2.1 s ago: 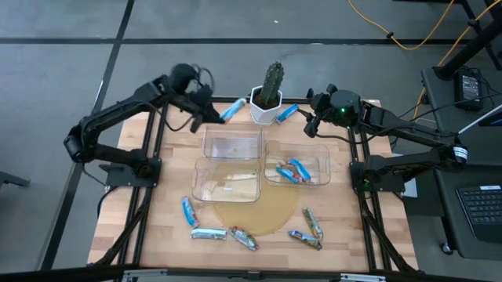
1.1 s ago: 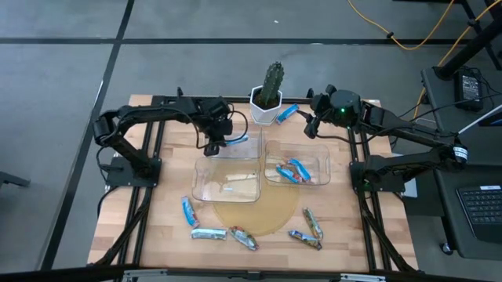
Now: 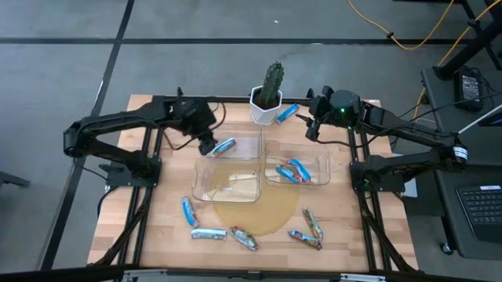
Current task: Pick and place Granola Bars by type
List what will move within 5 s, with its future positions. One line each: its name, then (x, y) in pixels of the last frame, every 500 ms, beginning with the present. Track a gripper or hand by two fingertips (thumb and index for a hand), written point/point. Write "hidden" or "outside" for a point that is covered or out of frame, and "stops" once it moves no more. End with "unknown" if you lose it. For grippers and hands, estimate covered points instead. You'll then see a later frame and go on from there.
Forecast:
blue and red granola bar: (190, 212) (190, 212) (190, 212) (190, 212) hidden hidden hidden (179, 200) (183, 186) (192, 166) (213, 147)
robot's left gripper: (214, 135)/(218, 143) (189, 165)/(193, 170) (180, 194)/(182, 200) (178, 210)/(184, 214) (188, 214)/(197, 217) (186, 216)/(199, 221) (190, 218)/(195, 220) (180, 219)/(181, 220) (191, 197)/(191, 198) (193, 183)/(193, 183) (220, 156)/(220, 157)
robot's right gripper: (297, 115)/(301, 105) (296, 118)/(299, 108) (297, 121)/(300, 111) (298, 122)/(301, 112) (296, 122)/(298, 112) (296, 122)/(298, 112) (295, 123)/(297, 113) (295, 123)/(297, 113) (295, 123)/(296, 112) (289, 128)/(290, 118) (282, 122)/(278, 111)

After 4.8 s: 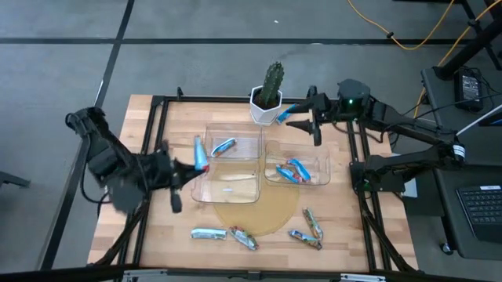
blue and red granola bar: (201, 155) (232, 136) (246, 132) (249, 132) (255, 131) (275, 133) (300, 137) (317, 140) (303, 157) (300, 160) (299, 161)
robot's left gripper: (205, 169)/(205, 169) (234, 146)/(234, 146) (249, 148)/(249, 149) (252, 145)/(252, 146) (250, 141)/(250, 144) (224, 150)/(223, 161) (236, 168)/(236, 178) (241, 165)/(241, 174) stops
robot's right gripper: (286, 123)/(286, 112) (272, 126)/(264, 111) (254, 136)/(241, 117) (251, 133)/(242, 121) (249, 129)/(247, 127) (265, 124)/(263, 122) (301, 138)/(300, 136) (310, 143)/(310, 141) (304, 160)/(305, 158) (302, 162)/(303, 160) (298, 161)/(299, 158)

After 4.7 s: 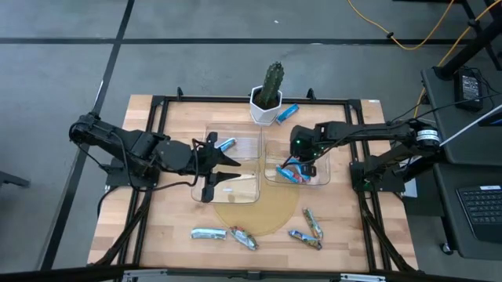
pale blue and white granola bar: (209, 233) (209, 233) (209, 233) (209, 233) (209, 233) (209, 233) (209, 233) (209, 233) (209, 233) (214, 235) (220, 226)
robot's left gripper: (241, 166)/(241, 175) (241, 166)/(241, 175) (241, 165)/(241, 174) (241, 164)/(241, 173) (233, 175)/(233, 183) (214, 215)/(214, 223) (207, 237)/(208, 245) (195, 238)/(199, 249) (192, 232)/(198, 244) (195, 235)/(199, 243) (202, 242)/(202, 242)
robot's right gripper: (300, 161)/(300, 159) (298, 161)/(298, 158) (297, 163)/(297, 159) (298, 165)/(298, 155) (298, 157)/(299, 147) (283, 153)/(283, 141) stops

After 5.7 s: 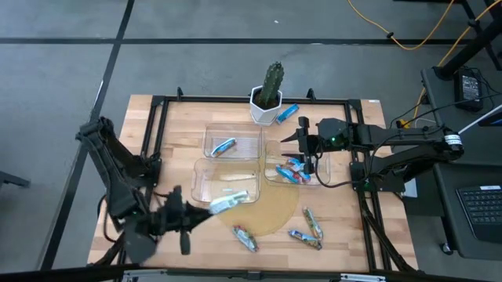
pale blue and white granola bar: (228, 202) (217, 195) (223, 192) (235, 172) (227, 123) (231, 109) (225, 122) (227, 136) (238, 134) (242, 146) (244, 148)
robot's left gripper: (214, 214)/(214, 214) (202, 202)/(202, 202) (207, 197)/(207, 197) (218, 179)/(218, 179) (213, 135)/(213, 135) (220, 114)/(220, 114) (218, 127)/(218, 127) (226, 141)/(226, 141) (234, 134)/(234, 134) (241, 146)/(241, 146) (239, 149)/(239, 149)
robot's right gripper: (282, 154)/(281, 142) (282, 154)/(281, 142) (284, 155)/(282, 143) (283, 155)/(282, 143) (284, 144)/(283, 132) (285, 133)/(286, 122) (286, 129)/(287, 118) stops

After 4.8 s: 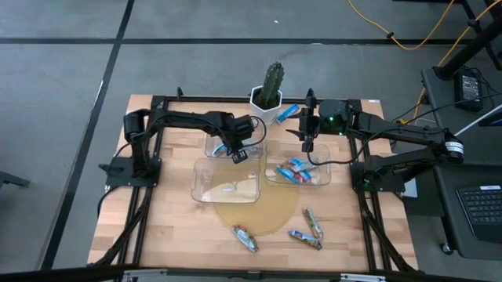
robot's left gripper: (239, 149)/(239, 149) (238, 150)/(239, 150) (237, 150)/(239, 153) (230, 147)/(234, 154) (237, 143)/(240, 150) (239, 152)/(241, 161) (240, 162)/(241, 173) (245, 161)/(245, 172) (247, 149)/(250, 160) stops
robot's right gripper: (287, 130)/(288, 118) (287, 130)/(288, 118) (287, 130)/(288, 118) (287, 130)/(288, 118) (287, 130)/(288, 118) (289, 134)/(289, 123) (304, 135)/(306, 124) (309, 133)/(310, 123) (294, 118)/(294, 109) (296, 112)/(297, 104) (296, 118)/(296, 110)

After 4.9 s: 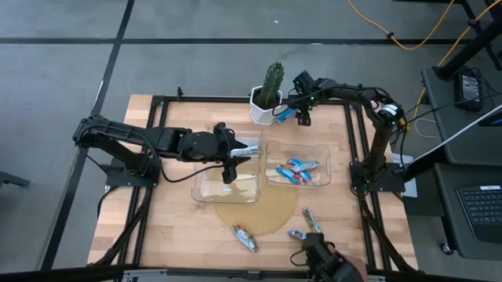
blue granola bar: (287, 114) (286, 114) (286, 114) (286, 114) (288, 114) (293, 111) (303, 104) (301, 109) (287, 118) (276, 123) (271, 126)
hand on the right: (324, 266)/(330, 248) (322, 263)/(328, 245) (320, 262)/(326, 243) (318, 263)/(323, 245) (318, 266)/(323, 248) (328, 270)/(334, 254) (339, 274)/(345, 260) outside outside outside outside
robot's left gripper: (248, 147)/(251, 158) (248, 147)/(251, 157) (248, 147)/(251, 157) (248, 147)/(251, 157) (250, 147)/(253, 157) (250, 146)/(253, 157) (250, 147)/(253, 157) (251, 145)/(253, 155) (256, 131)/(259, 145) (265, 120)/(270, 138) (271, 117)/(276, 134)
robot's right gripper: (296, 117)/(296, 109) (294, 115)/(294, 107) (293, 111)/(294, 103) (289, 113)/(289, 105) (290, 118)/(290, 112) (295, 114)/(296, 113) (305, 104)/(306, 103) (304, 109)/(304, 107) (284, 121)/(284, 120) (274, 121)/(274, 120) (267, 127)/(267, 126)

